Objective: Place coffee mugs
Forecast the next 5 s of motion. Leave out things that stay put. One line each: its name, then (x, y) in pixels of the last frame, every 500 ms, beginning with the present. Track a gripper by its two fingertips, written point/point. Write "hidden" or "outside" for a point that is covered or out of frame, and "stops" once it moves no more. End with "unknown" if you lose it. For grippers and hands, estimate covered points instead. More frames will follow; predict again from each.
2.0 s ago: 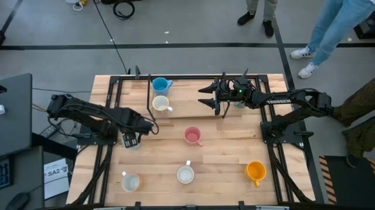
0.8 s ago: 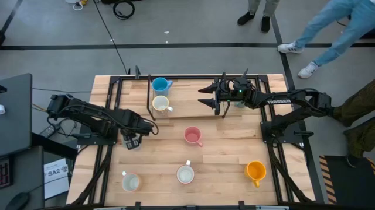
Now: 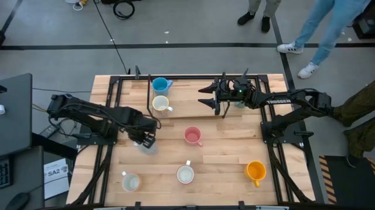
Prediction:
white mug with blue pattern: (146, 146) (165, 130) (180, 113) (183, 101) (186, 95) (187, 98) (185, 100) (182, 99) (181, 100) stops
robot's left gripper: (141, 142)/(141, 143) (160, 131)/(160, 131) (172, 114)/(172, 114) (173, 102)/(174, 102) (177, 95)/(177, 95) (179, 99)/(179, 99) (176, 99)/(177, 99) (174, 98)/(174, 98) (175, 101)/(176, 101) stops
robot's right gripper: (198, 100)/(198, 91) (197, 101)/(197, 93) (199, 97)/(200, 89) (205, 90)/(206, 82) (207, 88)/(208, 81) (206, 90)/(208, 82) (206, 93)/(207, 85) stops

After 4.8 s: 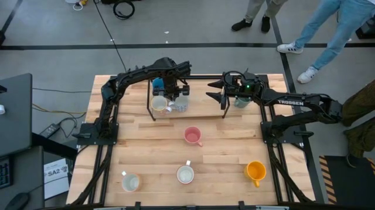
robot's left gripper: (173, 101)/(174, 101) (172, 101)/(175, 101) (170, 97)/(173, 97) (172, 87)/(175, 88) (175, 83)/(177, 85) (175, 82)/(177, 84) (176, 84)/(178, 87) (173, 91)/(174, 93) (171, 92)/(173, 95) (170, 95)/(171, 98) (171, 86)/(172, 88)
robot's right gripper: (206, 93)/(207, 85) (206, 93)/(207, 85) (205, 97)/(206, 89) (198, 106)/(199, 98) (192, 113)/(192, 104) (185, 111)/(186, 107) (187, 110)/(187, 108) (185, 112)/(186, 110) (187, 106)/(187, 104) (189, 101)/(189, 99) (189, 100)/(189, 98)

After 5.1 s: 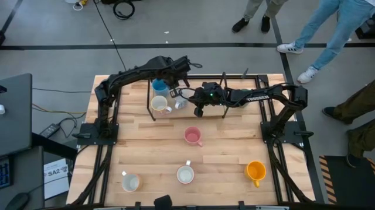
robot's left gripper: (172, 81)/(174, 84) (176, 82)/(177, 84) (176, 89)/(177, 92) (171, 95)/(171, 98) (168, 89)/(169, 92) (166, 97)/(167, 100) (169, 116)/(169, 120) (168, 136)/(168, 140) stops
robot's right gripper: (189, 101)/(189, 99) (188, 103)/(188, 101) (188, 101)/(189, 99) (188, 101)/(188, 99) (188, 99)/(189, 97) (196, 92)/(196, 89) (196, 111)/(196, 108) (196, 121)/(195, 114) (192, 127)/(192, 119) (194, 128)/(195, 120) (195, 130)/(196, 123)

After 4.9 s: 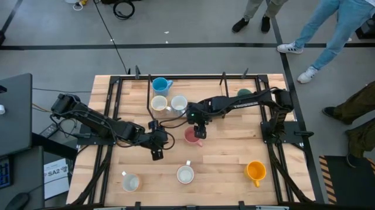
robot's right gripper: (195, 130)/(196, 123) (196, 129)/(196, 124) (196, 130)/(196, 128) (196, 130)/(196, 130) (195, 131)/(195, 129) (196, 132)/(193, 127) (198, 133)/(194, 127) (196, 146)/(195, 139) (194, 146)/(195, 140) (195, 144)/(196, 138) (196, 144)/(197, 142)

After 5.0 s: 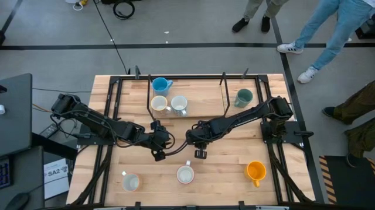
pink mug: hidden hidden (203, 119) (196, 86) (190, 86) (184, 86) (180, 86) (179, 86) (178, 88) stops
robot's right gripper: (196, 144)/(197, 142) (201, 142)/(201, 142) (201, 127)/(201, 126) (195, 93)/(195, 92) (185, 86)/(185, 85) (182, 93)/(182, 93) (180, 93)/(180, 93) (180, 94)/(180, 94) (179, 96)/(179, 96) stops

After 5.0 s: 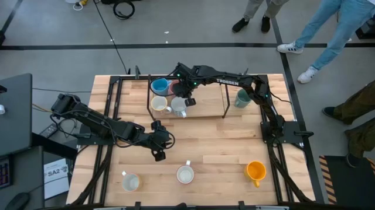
robot's right gripper: (179, 97)/(178, 95) (179, 98)/(178, 93) (179, 95)/(178, 91) (178, 98)/(177, 93) (180, 97)/(179, 92) (184, 97)/(182, 92) (183, 95)/(182, 90) (188, 96)/(187, 91) (185, 120)/(184, 115) (182, 124)/(181, 119) (182, 118)/(181, 113)

